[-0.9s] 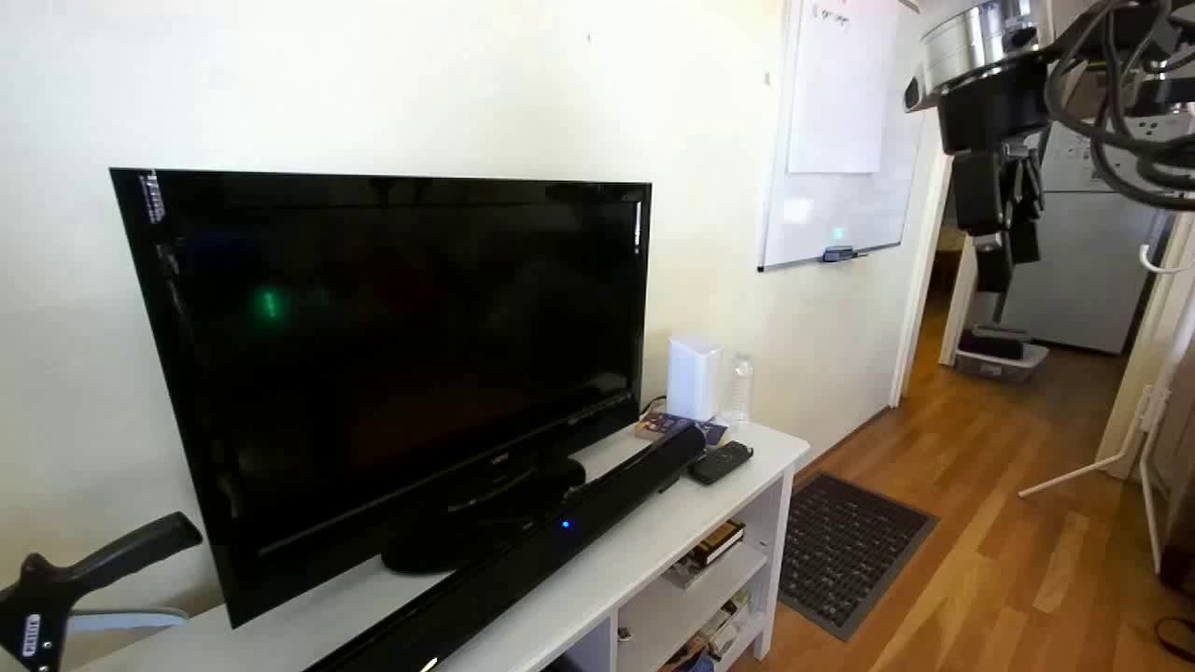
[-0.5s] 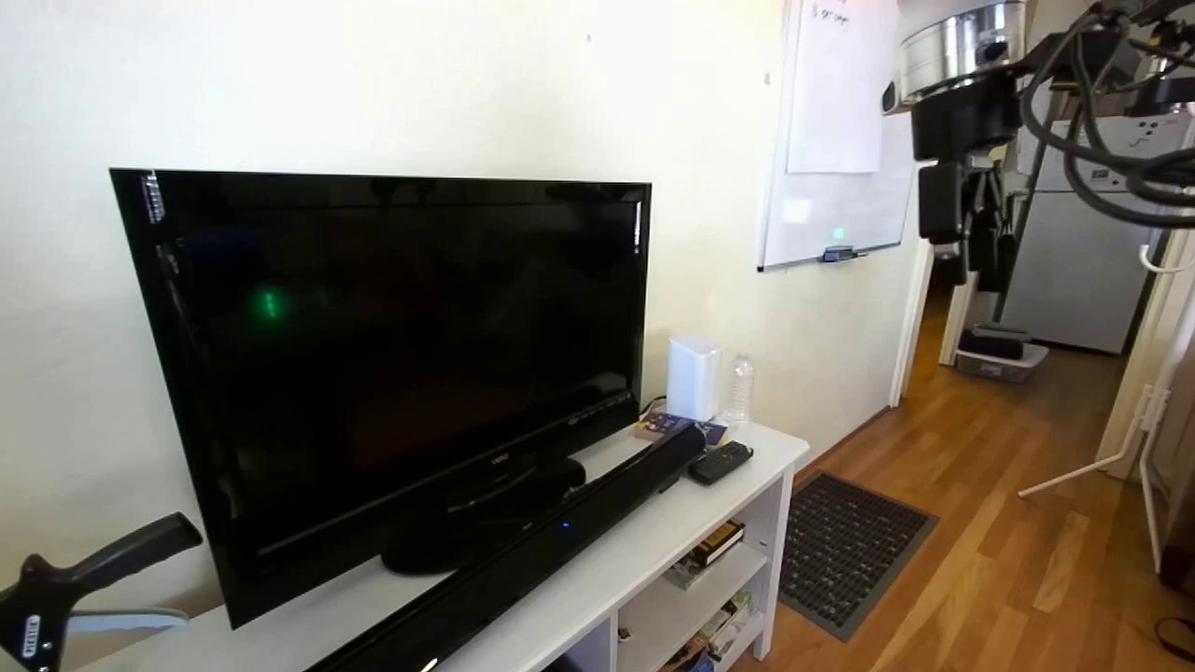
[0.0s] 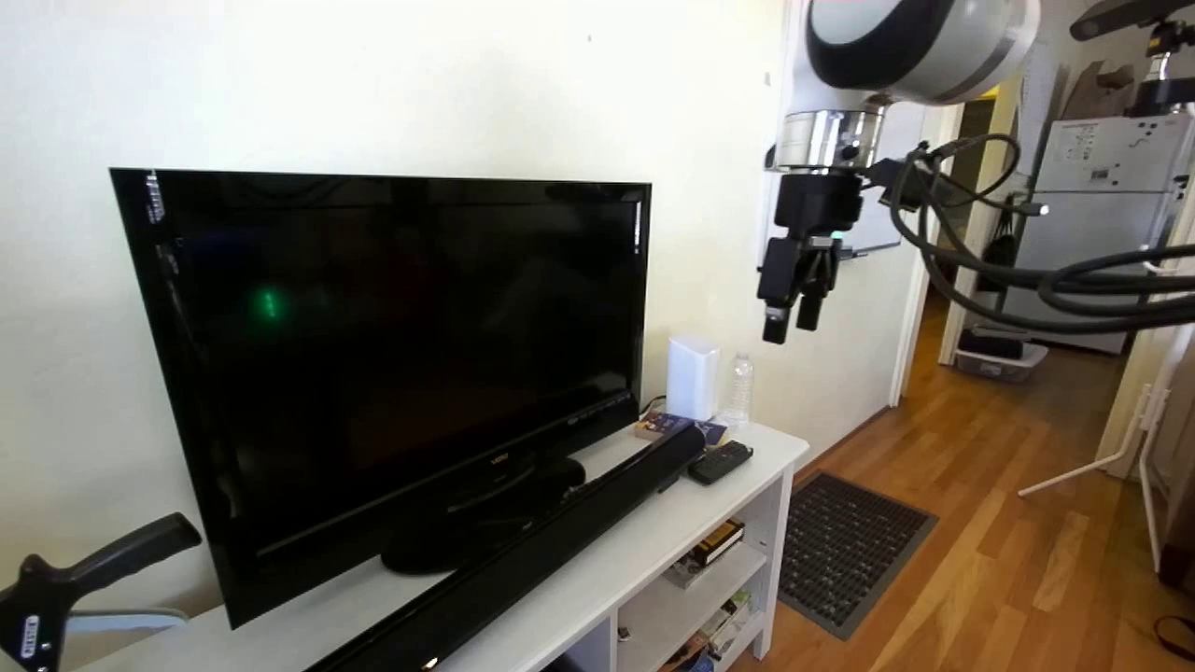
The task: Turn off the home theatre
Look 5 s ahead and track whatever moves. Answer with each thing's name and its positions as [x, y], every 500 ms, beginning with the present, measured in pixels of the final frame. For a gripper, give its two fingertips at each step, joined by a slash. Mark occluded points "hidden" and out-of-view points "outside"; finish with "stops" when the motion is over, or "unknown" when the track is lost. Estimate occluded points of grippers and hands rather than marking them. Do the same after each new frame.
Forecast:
gripper: [806, 328]/[775, 340] [664, 356]/[629, 368] [619, 360]/[583, 376] [618, 362]/[581, 376] [619, 409]/[584, 427] [596, 436]/[568, 454] [565, 457]/[554, 464] [550, 462]/[549, 462] [549, 462]/[549, 462] [552, 474]/[552, 474] [556, 485]/[556, 485]

